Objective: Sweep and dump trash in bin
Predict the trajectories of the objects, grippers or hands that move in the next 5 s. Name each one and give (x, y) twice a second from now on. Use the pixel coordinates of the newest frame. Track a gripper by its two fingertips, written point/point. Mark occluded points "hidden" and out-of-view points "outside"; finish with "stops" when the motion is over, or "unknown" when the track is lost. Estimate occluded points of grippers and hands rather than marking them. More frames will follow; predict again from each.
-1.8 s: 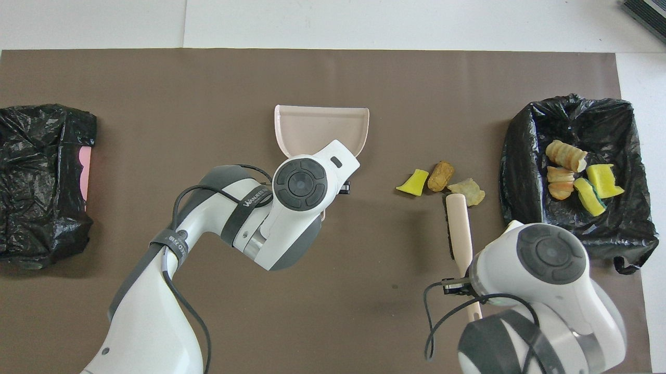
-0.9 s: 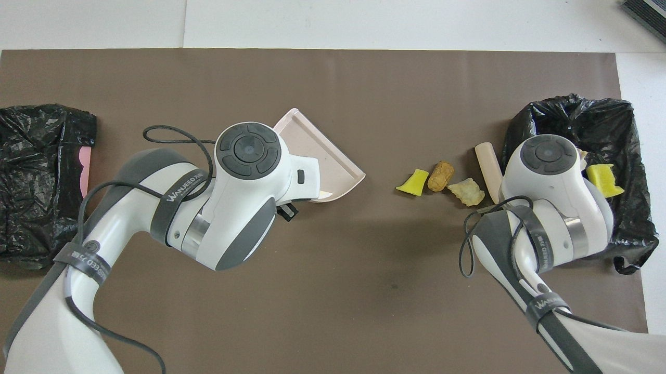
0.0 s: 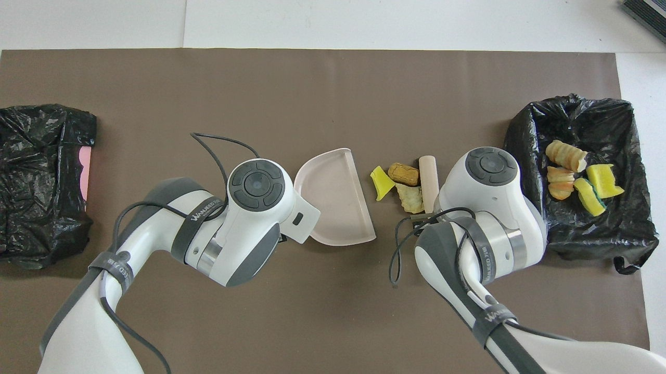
pale pink dustpan: (324, 202) (323, 207) (322, 209) (316, 208) (276, 201) (174, 184) (58, 182) (9, 206) (3, 226) hidden hidden
beige hand brush: (434, 220) (403, 228) (367, 236) (378, 239) (397, 259) (373, 279) (362, 288) (356, 290) stops
yellow sponge scrap: (381, 183) (353, 181) (317, 182) (311, 181) (273, 171) (170, 152) hidden hidden hidden hidden hidden
brown nugget: (404, 173) (374, 176) (338, 177) (333, 177) (296, 169) (196, 150) (57, 147) hidden hidden hidden hidden
pale striped pastry piece: (410, 198) (379, 204) (339, 214) (333, 214) (292, 208) (192, 192) (67, 189) hidden hidden hidden hidden
robot's left gripper: (278, 218)/(275, 205) (275, 222)/(273, 210) (274, 223)/(272, 211) (271, 222)/(270, 209) (219, 206)/(218, 192) (95, 193)/(95, 178) outside outside outside outside outside
robot's right gripper: (442, 238)/(432, 239) (409, 248)/(399, 248) (373, 258)/(363, 259) (411, 265)/(399, 266) (409, 292)/(397, 292) (380, 307)/(368, 307) (367, 313)/(356, 313) (362, 314)/(352, 314) (364, 310)/(339, 309) (379, 284)/(337, 283) (435, 242)/(391, 236)

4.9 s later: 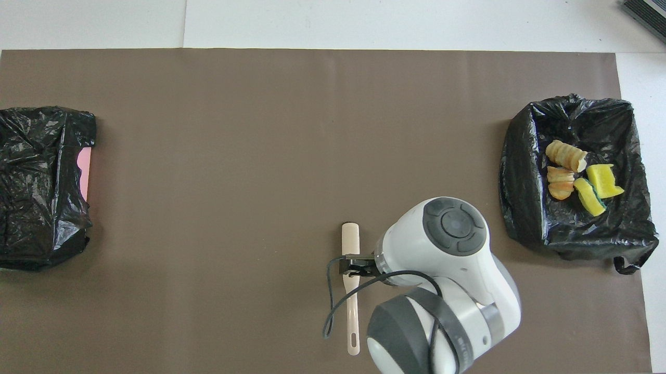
pale pink dustpan: hidden hidden hidden (3, 212) (34, 191) (135, 150) (212, 142) (305, 130) (332, 133) (340, 133) (340, 135)
robot's left gripper: outside outside outside outside outside (124, 200)/(110, 193) (238, 182)/(224, 179) (314, 168)/(301, 167) (348, 175)/(335, 174) (348, 170)/(336, 170) (360, 167)/(326, 167)
robot's right gripper: (424, 253)/(380, 249) (504, 203)/(458, 191) (591, 175)/(534, 171) (620, 180)/(561, 175) (626, 180)/(567, 177) (637, 171)/(577, 172) (640, 171)/(580, 170) (639, 171)/(580, 170) (641, 171)/(581, 170) (648, 174)/(587, 173) (650, 173)/(588, 172)

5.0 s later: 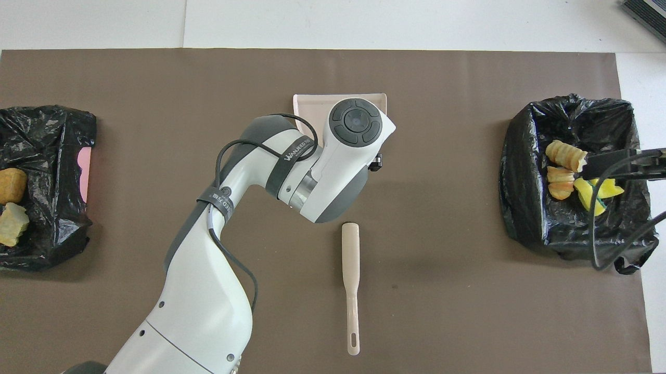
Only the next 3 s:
robot's left gripper: (360, 167)/(327, 167) (271, 170)/(223, 164) (124, 194)/(68, 183) (29, 203)/outside (17, 183)/outside (13, 196)/outside (16, 202)/outside

